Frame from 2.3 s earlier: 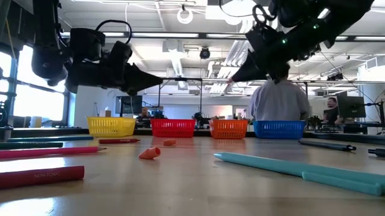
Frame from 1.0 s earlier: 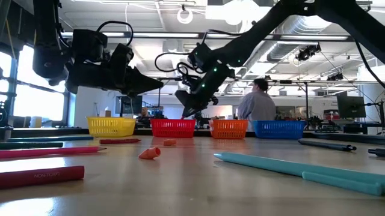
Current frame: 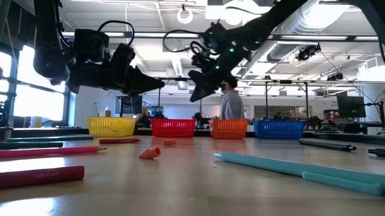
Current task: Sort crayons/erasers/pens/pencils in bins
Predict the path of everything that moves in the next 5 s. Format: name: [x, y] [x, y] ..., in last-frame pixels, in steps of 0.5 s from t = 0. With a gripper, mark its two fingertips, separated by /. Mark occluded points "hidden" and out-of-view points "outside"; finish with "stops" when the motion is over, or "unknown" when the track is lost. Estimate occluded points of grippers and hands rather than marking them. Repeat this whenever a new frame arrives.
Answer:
red crayon: [119, 141] [119, 141] [119, 141] [119, 141] [119, 141] [119, 141] [119, 141] [119, 141] [119, 141] [120, 141] [139, 133]
robot's left gripper: [164, 85]/[164, 85] [164, 88]/[164, 88] [176, 90]/[176, 90] [189, 105]/[189, 105] [136, 113]/[136, 113] [120, 114]/[122, 112] [110, 120]/[114, 119] [112, 131]/[116, 129] [109, 144]/[113, 144] [108, 146]/[109, 146] [128, 136]/[128, 136]
robot's right gripper: [192, 101]/[192, 101] [213, 73]/[213, 73] [247, 56]/[247, 56] [250, 59]/[250, 59] [250, 62]/[250, 62] [251, 72]/[251, 72] stops

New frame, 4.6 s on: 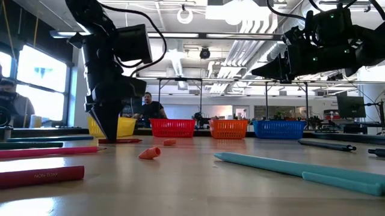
red crayon: [120, 141] [143, 131] [175, 105] [194, 77] [195, 71] [196, 67] [196, 67] [196, 67] [195, 68] [191, 69] [193, 74]
robot's left gripper: [109, 146]/[110, 146] [135, 132]/[135, 132] [183, 106]/[183, 106] [193, 82]/[193, 82] [194, 72]/[195, 72] [196, 67]/[196, 67] [196, 67]/[197, 65] [192, 72]/[193, 67] [181, 73]/[181, 69] [165, 70]/[165, 69] [162, 74]/[162, 74]
robot's right gripper: [251, 73]/[251, 73] [251, 73]/[251, 73] [245, 64]/[245, 64] [212, 77]/[212, 82] [196, 57]/[196, 65] [196, 55]/[196, 58] [195, 55]/[195, 56] [195, 57]/[195, 57] [194, 56]/[194, 57] [193, 55]/[193, 55] [189, 67]/[190, 68]

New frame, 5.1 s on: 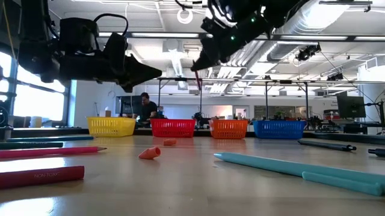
red crayon: [197, 76] [213, 113] hidden hidden hidden hidden hidden hidden hidden hidden hidden
robot's left gripper: [162, 74]/[162, 74] [162, 77]/[162, 77] [162, 77]/[162, 77] [162, 77]/[162, 77] [162, 77]/[162, 77] [161, 82]/[161, 82] [163, 86]/[163, 86] [161, 94]/[161, 93] [147, 94]/[147, 94] [109, 105]/[109, 105] [83, 117]/[84, 116]
robot's right gripper: [194, 71]/[194, 71] [216, 114]/[216, 114] [221, 120]/[222, 120] [221, 122]/[224, 121] [216, 98]/[219, 98] [216, 80]/[216, 80] [225, 75]/[225, 75] [222, 68]/[222, 68] [223, 70]/[223, 70] [223, 73]/[223, 73] [223, 74]/[224, 74]

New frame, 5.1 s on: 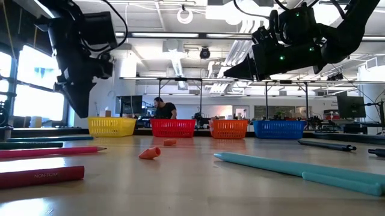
blue pencil: [52, 139] [52, 139] [52, 139] [68, 133] [86, 127] [104, 121] [145, 95] [181, 120] [196, 141] stops
robot's left gripper: [83, 117]/[84, 117] [82, 121]/[86, 120] [81, 138]/[84, 138] [83, 141]/[83, 141] [86, 136]/[86, 136] [128, 107]/[128, 107] [162, 77]/[162, 77] [173, 58]/[173, 58] [162, 79]/[162, 79] [153, 106]/[153, 106] [141, 112]/[141, 112]
robot's right gripper: [223, 74]/[224, 74] [223, 74]/[223, 74] [223, 74]/[223, 74] [223, 74]/[223, 74] [223, 74]/[223, 74] [223, 73]/[223, 73] [222, 69]/[222, 69] [214, 44]/[214, 52] [207, 87]/[209, 90] [211, 120]/[209, 119] [210, 142]/[208, 140]

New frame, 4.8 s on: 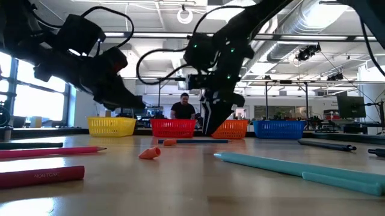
blue pencil: [196, 141] [196, 142] [197, 141] [208, 139] [221, 107] [269, 103] [291, 116] [282, 118] hidden hidden hidden
robot's right gripper: [208, 136]/[206, 134] [213, 146]/[210, 144] [220, 147]/[219, 147] [225, 138]/[224, 138] [229, 108]/[229, 108] [280, 101]/[279, 101] [300, 114]/[300, 114] [292, 116]/[292, 116] [290, 117]/[290, 117] [289, 122]/[290, 122] [289, 116]/[290, 114]

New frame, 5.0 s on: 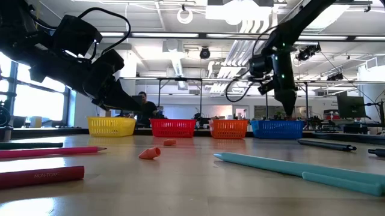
robot's left gripper: [142, 110]/[142, 110] [142, 110]/[142, 110] [150, 94]/[150, 94] [150, 90]/[150, 90] [148, 95]/[148, 95] [147, 101]/[147, 101] [144, 103]/[144, 103] [153, 102]/[153, 102] [165, 109]/[165, 107] [168, 140]/[169, 141] [172, 142]/[172, 142]
robot's right gripper: [289, 116]/[290, 114] [255, 97]/[255, 97] [237, 76]/[237, 76] [240, 71]/[240, 71] [239, 68]/[239, 68] [238, 57]/[238, 57] [233, 58]/[233, 58] [212, 71]/[212, 71] [210, 64]/[210, 64] [209, 63]/[209, 63] [209, 61]/[209, 61]

